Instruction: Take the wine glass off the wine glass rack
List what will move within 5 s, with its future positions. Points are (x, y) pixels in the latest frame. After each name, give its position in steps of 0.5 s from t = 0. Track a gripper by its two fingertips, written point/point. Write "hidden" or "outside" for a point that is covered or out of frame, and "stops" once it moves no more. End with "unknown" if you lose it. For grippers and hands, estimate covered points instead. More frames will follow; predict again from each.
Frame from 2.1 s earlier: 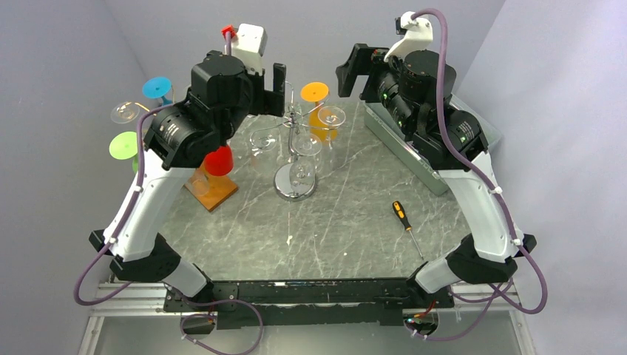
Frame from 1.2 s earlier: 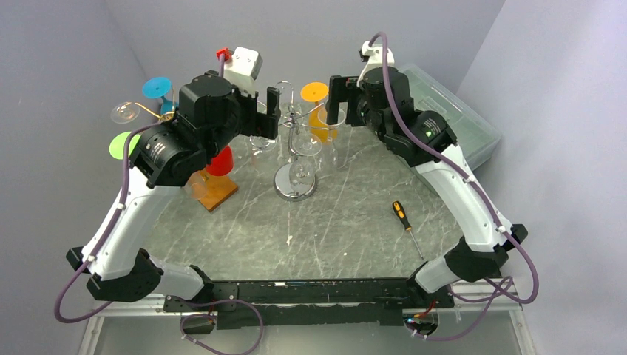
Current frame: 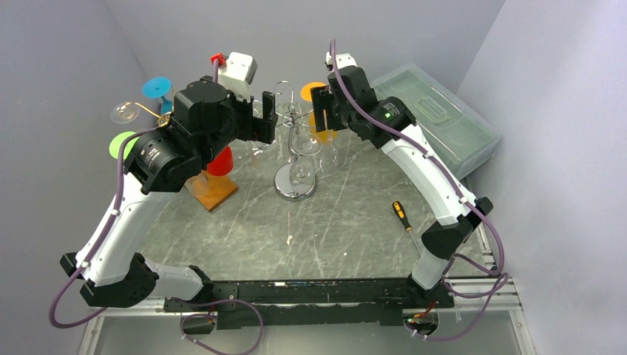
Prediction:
clear champagne flute: (330, 141) (333, 141) (335, 140) (332, 135) (329, 130) (326, 125) (335, 128) (347, 133) (365, 136) (378, 139) (383, 139)
robot's left gripper: (240, 106)/(276, 117) (239, 106)/(276, 116) (240, 105)/(277, 115) (241, 105)/(277, 115) (242, 107)/(278, 117) (241, 107)/(278, 116) (249, 103)/(285, 114) (292, 100)/(321, 119) (338, 102)/(356, 128) (364, 109)/(377, 133) (382, 121)/(392, 142)
robot's right gripper: (318, 120)/(343, 114) (322, 118)/(346, 113) (325, 121)/(349, 116) (317, 123)/(342, 117) (311, 115)/(335, 110) (316, 107)/(341, 103) (330, 107)/(355, 105) (344, 104)/(370, 104) (368, 108)/(395, 111) (380, 113)/(408, 117) (381, 113)/(409, 117)

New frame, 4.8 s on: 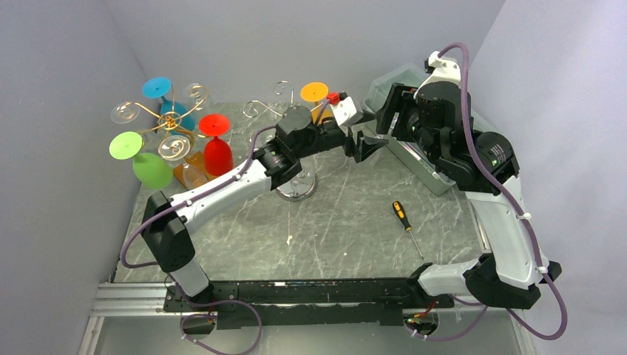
clear champagne flute: (383, 139) (383, 139) (382, 138) (378, 129) (366, 112) (322, 82) (294, 67) (304, 73) (316, 76) (325, 74) (342, 85)
robot's left gripper: (377, 117)/(388, 141) (389, 123)/(396, 137) (400, 128)/(400, 129) (394, 116)/(395, 117) (372, 86)/(373, 86) (309, 53)/(310, 52) (268, 44)/(268, 43) (287, 53)/(288, 52) (297, 59)/(297, 58) (298, 67)/(302, 54) (297, 75)/(316, 51)
robot's right gripper: (381, 113)/(408, 117) (382, 114)/(410, 118) (383, 112)/(411, 117) (388, 112)/(423, 118) (394, 116)/(427, 119) (372, 94)/(402, 91) (366, 95)/(376, 91) (347, 101)/(354, 96) (338, 99)/(343, 96) (348, 92)/(348, 92) (370, 82)/(371, 82)

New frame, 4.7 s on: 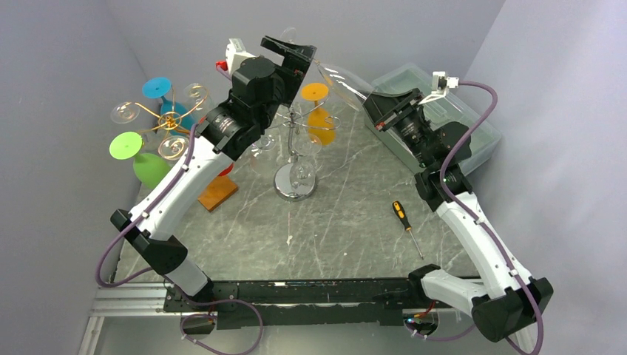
clear champagne flute: (330, 74) (354, 97) (378, 120) (385, 138) (381, 150) stops
robot's left gripper: (299, 78)/(312, 48) (295, 66)/(322, 52) (275, 86)/(309, 91) (259, 94)/(294, 106) (261, 106)/(294, 120) (261, 108)/(295, 122) (262, 110)/(295, 124) (268, 114)/(300, 129) (289, 129)/(321, 146) (293, 137)/(324, 154) (292, 137)/(321, 151)
robot's right gripper: (359, 89)/(359, 89) (391, 75)/(392, 75) (409, 115)/(410, 116) (394, 144)/(395, 144) (391, 145)/(392, 145) (387, 148)/(391, 149) (384, 138)/(392, 139) (384, 136)/(395, 137) (387, 113)/(414, 120) (384, 119)/(412, 126) (385, 121)/(413, 128)

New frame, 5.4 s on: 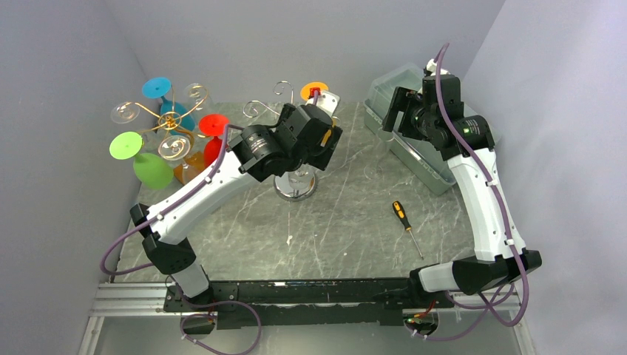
clear wine glass: (304, 165) (304, 165) (306, 166) (303, 164) (299, 161) (303, 154) (317, 147) (327, 145) (332, 147) (334, 148) (336, 143)
robot's left gripper: (293, 137)/(322, 152) (296, 139)/(319, 149) (298, 139)/(321, 150) (293, 136)/(317, 148) (285, 132)/(309, 143) (288, 123)/(313, 133) (305, 121)/(329, 132) (312, 117)/(337, 125) (316, 122)/(341, 127) (310, 119)/(334, 120) (301, 115)/(322, 108)
robot's right gripper: (385, 122)/(412, 129) (385, 124)/(413, 130) (385, 124)/(413, 131) (384, 124)/(412, 131) (384, 125)/(411, 132) (384, 130)/(411, 138) (372, 140)/(395, 148) (359, 153)/(372, 162) (355, 163)/(359, 173) (352, 163)/(353, 170) (357, 159)/(355, 161)

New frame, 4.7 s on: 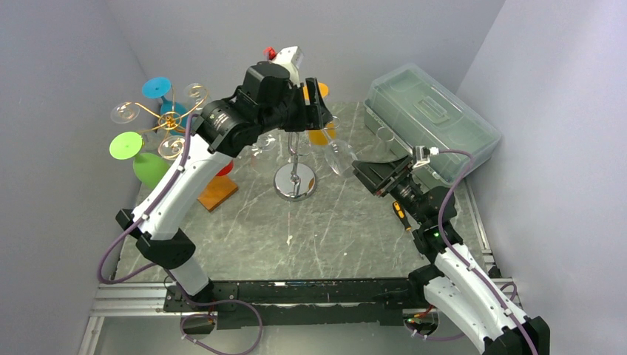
clear wine glass: (334, 147) (337, 140) (341, 134) (358, 142) (382, 156) (407, 169) (407, 173) (402, 172) stops
robot's left gripper: (308, 118)/(331, 117) (301, 113)/(320, 105) (304, 108)/(321, 97) (302, 107)/(325, 95) (298, 102)/(323, 99) (292, 105)/(321, 110) (278, 107)/(308, 114) (264, 104)/(296, 113) (259, 104)/(293, 113) (256, 103)/(290, 110) (254, 103)/(288, 110)
robot's right gripper: (354, 161)/(353, 168) (358, 156)/(356, 158) (360, 148)/(360, 148) (374, 133)/(374, 133) (390, 132)/(390, 132) (410, 160)/(411, 160) (404, 179)/(405, 179) (404, 169)/(405, 170) (400, 170)/(401, 170) (398, 169)/(401, 171) (396, 158)/(404, 162)

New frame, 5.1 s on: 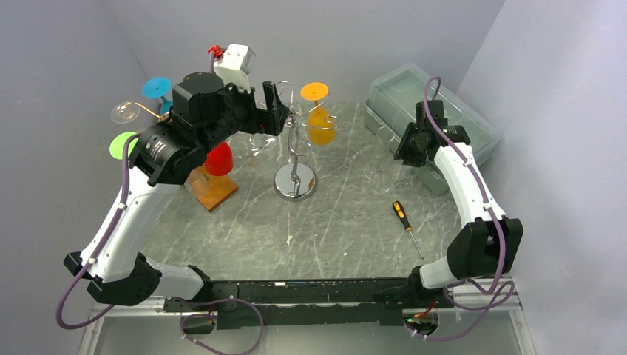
robot's left gripper: (254, 103)/(288, 110) (256, 108)/(289, 115) (240, 126)/(274, 132) (249, 137)/(283, 147) (249, 138)/(282, 149) (253, 139)/(279, 147) (256, 138)/(276, 145) stops
robot's right gripper: (396, 158)/(404, 162) (397, 153)/(411, 159) (384, 141)/(410, 151) (373, 140)/(403, 149) stops

